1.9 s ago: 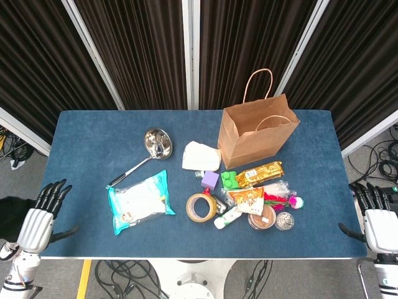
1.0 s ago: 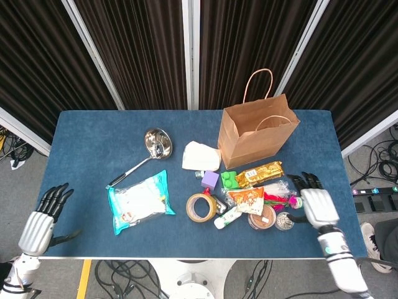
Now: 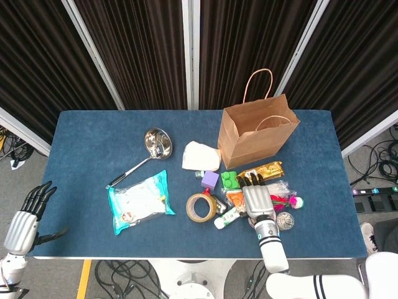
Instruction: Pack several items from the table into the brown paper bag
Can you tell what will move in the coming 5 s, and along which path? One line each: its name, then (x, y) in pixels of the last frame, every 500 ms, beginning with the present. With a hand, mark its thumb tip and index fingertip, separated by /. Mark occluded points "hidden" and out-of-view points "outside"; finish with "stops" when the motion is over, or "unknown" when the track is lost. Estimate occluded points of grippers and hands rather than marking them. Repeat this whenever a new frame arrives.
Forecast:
orange snack packet: (246, 202) (249, 198) (249, 188) (250, 126) (263, 88) (254, 99) (245, 112) hidden hidden hidden hidden
left robot hand: (68, 229)/(57, 188) (68, 229)/(57, 187) (71, 229)/(60, 187) (76, 226)/(66, 184) (79, 221)/(70, 179) (81, 221)/(73, 179) (82, 222)/(74, 180) (81, 222)/(73, 180) (84, 225)/(77, 183) (84, 228)/(77, 186) (80, 229)/(72, 186)
right robot hand: (240, 213)/(238, 178) (241, 207)/(241, 185) (240, 196)/(240, 173) (240, 136)/(245, 111) (257, 99)/(261, 75) (250, 101)/(255, 77) (240, 107)/(247, 80) (224, 107)/(229, 73) (245, 164)/(246, 132) (260, 210)/(255, 183) (258, 223)/(249, 205)

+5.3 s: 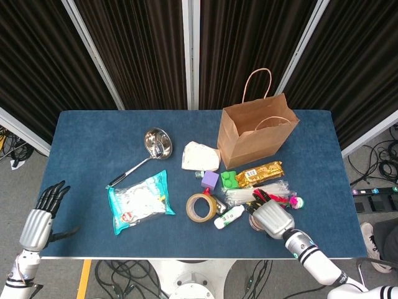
round brown jar: (262, 217) (262, 217) (259, 215) (250, 208) (242, 156) (252, 106) (260, 105) (255, 123) hidden hidden hidden
right robot hand: (256, 224)/(247, 208) (257, 223)/(250, 204) (257, 220)/(248, 201) (254, 215)/(242, 193) (251, 174)/(238, 139) (258, 127)/(252, 88) (264, 124)/(263, 86) (264, 128)/(263, 90) (259, 118)/(260, 76) (281, 140)/(281, 99) (301, 169)/(298, 133)

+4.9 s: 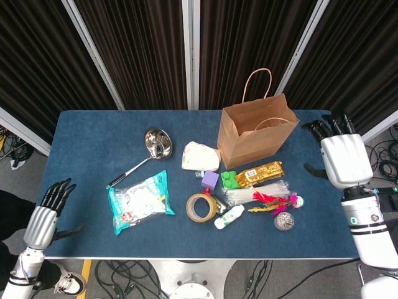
gold foil packet: (260, 174) (260, 174) (260, 174) (259, 174) (259, 174) (246, 169) (231, 112) (244, 93) (256, 107) (254, 126) (254, 129)
left robot hand: (83, 227)/(76, 184) (78, 227)/(71, 185) (76, 226)/(68, 186) (75, 226)/(67, 186) (78, 226)/(70, 186) (82, 229)/(76, 188) (81, 227)/(75, 186) (81, 226)/(74, 185) (81, 227)/(76, 186) stops
right robot hand: (305, 165)/(302, 126) (286, 186)/(282, 158) (267, 187)/(262, 162) (258, 185)/(254, 163) (259, 183)/(256, 161) (248, 179)/(243, 154) (236, 127)/(232, 95) (244, 107)/(248, 78) (254, 118)/(260, 94) (254, 120)/(266, 76) (230, 125)/(238, 71)

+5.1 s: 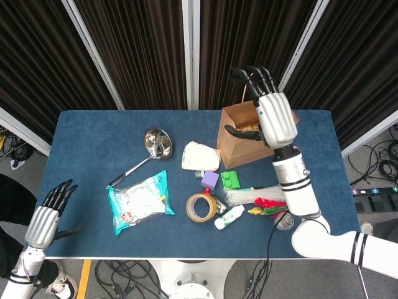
clear pack of straws: (257, 195) (257, 195) (257, 195) (257, 195) (257, 195) (257, 195) (258, 197) (249, 189) (211, 160) (224, 110) (255, 88)
left robot hand: (83, 227)/(77, 186) (84, 228)/(78, 187) (80, 229)/(73, 188) (77, 228)/(69, 187) (76, 228)/(67, 188) (74, 229)/(65, 189) (71, 230)/(61, 188) (72, 229)/(62, 187) (75, 228)/(65, 186) stops
right robot hand: (225, 126)/(233, 70) (244, 188)/(230, 150) (249, 196)/(244, 170) (249, 210)/(240, 179) (250, 210)/(241, 180) (250, 211)/(243, 182) (250, 210)/(243, 184) (244, 204)/(235, 177) (205, 173)/(199, 147) (218, 122)/(220, 96) (249, 100)/(257, 75)

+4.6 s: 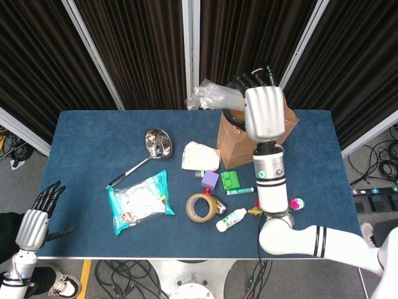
clear pack of straws: (230, 99) (262, 85) (250, 105) (237, 115) stops
right robot hand: (223, 111)/(228, 85) (256, 97)/(264, 73) (244, 113)/(252, 86) (236, 114)/(248, 77) (188, 159)/(174, 120) (213, 194)/(203, 172) (233, 188)/(225, 164) (230, 192)/(222, 167) (228, 193)/(220, 168) (228, 196)/(218, 171) (228, 196)/(217, 171)

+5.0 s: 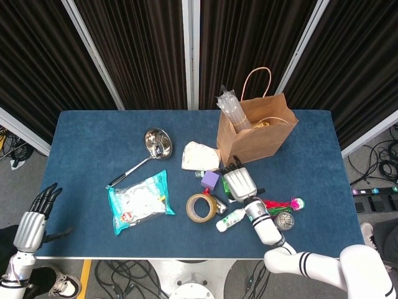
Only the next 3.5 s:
green toy block: (231, 185) (231, 184) (220, 184) (204, 132) (250, 95) (261, 106) (262, 119) (264, 120)
right robot hand: (228, 196)/(217, 171) (228, 196)/(218, 171) (217, 196)/(208, 171) (202, 148)/(193, 116) (245, 110)/(247, 77) (254, 110)/(263, 70) (252, 123)/(262, 76) (252, 136)/(258, 88)

